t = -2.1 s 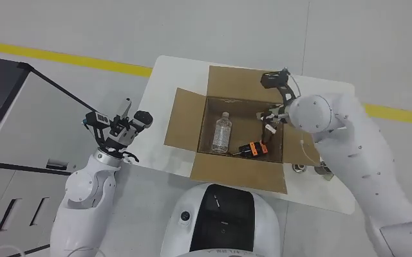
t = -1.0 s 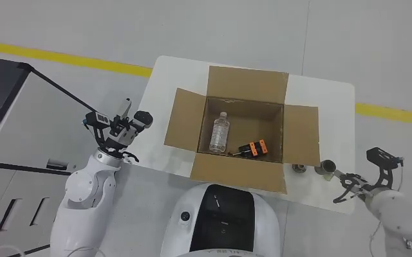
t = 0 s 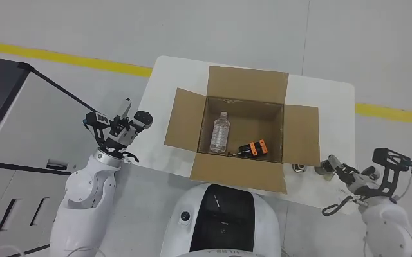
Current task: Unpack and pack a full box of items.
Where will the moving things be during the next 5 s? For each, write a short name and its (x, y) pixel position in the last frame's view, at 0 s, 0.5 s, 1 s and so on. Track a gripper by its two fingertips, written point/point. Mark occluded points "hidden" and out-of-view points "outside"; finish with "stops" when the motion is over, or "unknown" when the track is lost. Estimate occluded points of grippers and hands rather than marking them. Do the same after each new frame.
right gripper: (331, 156)/(371, 170) (315, 189)/(348, 197) (302, 171)/(331, 177) (298, 166)/(324, 169) (293, 164)/(317, 167) (288, 163)/(311, 164) (286, 162)/(308, 163) (293, 164)/(314, 164) (308, 160)/(332, 161) (326, 146)/(360, 154) (308, 147)/(332, 152)

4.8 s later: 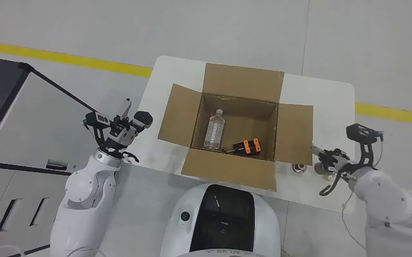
round metal flange: (299, 167) (299, 167) (299, 167) (299, 167) (299, 167) (299, 167) (299, 167) (299, 167) (300, 168) (304, 175) (319, 182)
right gripper: (311, 147)/(337, 152) (303, 146)/(324, 152) (303, 155)/(318, 155) (299, 160)/(314, 158) (295, 164)/(311, 160) (294, 166)/(309, 162) (295, 167)/(308, 163) (296, 168)/(306, 164) (297, 170)/(305, 165) (301, 177)/(308, 171) (316, 185)/(323, 179)

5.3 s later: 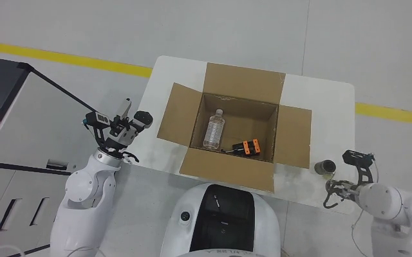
round metal flange: (333, 186) (309, 153) (282, 122) (259, 125) (255, 128) (252, 131) stops
right gripper: (330, 189)/(337, 182) (306, 155)/(313, 149) (280, 123)/(288, 118) (256, 126)/(263, 121) (251, 129)/(260, 125) (247, 132)/(256, 128) (262, 127)/(279, 123) (339, 145)/(356, 149) (383, 170)/(411, 182) (349, 182)/(388, 197) (325, 185)/(350, 199)

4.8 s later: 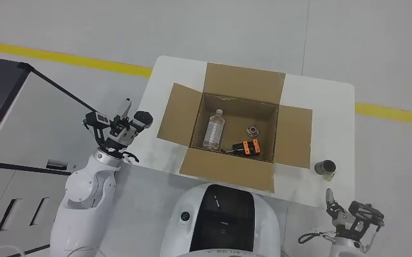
small metal fitting: (329, 176) (329, 176) (329, 176) (329, 176) (329, 176) (329, 176) (330, 176) (341, 182) (347, 176) (347, 161) (301, 133)
right gripper: (329, 190)/(355, 205) (319, 179)/(342, 191) (321, 178)/(339, 186) (323, 177)/(336, 181) (324, 176)/(334, 178) (325, 176)/(334, 177) (326, 175)/(333, 177) (338, 183)/(347, 179) (344, 177)/(353, 172) (344, 162)/(354, 157) (297, 131)/(307, 128)

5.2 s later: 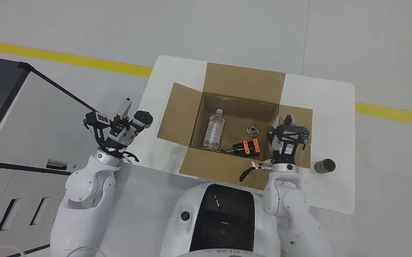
small metal fitting: (283, 122) (261, 126) (239, 129) (236, 128) (236, 126) stops
dark metal cylinder: (325, 166) (325, 166) (325, 166) (325, 166) (325, 166) (325, 166) (325, 166) (325, 166) (345, 151) (365, 135) (372, 121)
right gripper: (278, 118)/(288, 117) (305, 124)/(322, 127) (332, 130)/(356, 137) (348, 142)/(380, 151) (360, 155)/(401, 166) (352, 173)/(393, 177) (317, 171)/(352, 172) (311, 166)/(341, 167) (330, 149)/(362, 150) (349, 132)/(383, 134) (355, 118)/(390, 119)

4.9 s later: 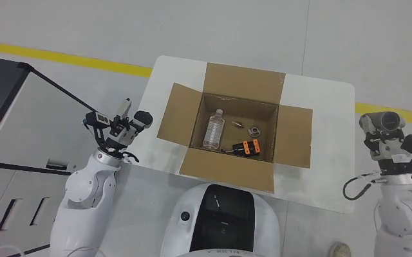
dark metal cylinder: (381, 122) (333, 116) (286, 110) (227, 109) (234, 123) (234, 127) stops
left gripper: (128, 100)/(147, 118) (128, 100)/(147, 118) (128, 100)/(147, 118) (128, 100)/(147, 118) (128, 100)/(147, 118) (128, 100)/(147, 118) (128, 100)/(147, 118) (128, 100)/(147, 118) (128, 100)/(147, 118) (128, 100)/(147, 118) (113, 100)/(133, 116)
right gripper: (364, 118)/(400, 120) (316, 115)/(347, 112) (268, 112)/(294, 105) (215, 115)/(234, 103) (227, 128)/(242, 118) (223, 131)/(242, 119) (239, 117)/(264, 104) (259, 100)/(292, 85) (325, 117)/(359, 117) stops

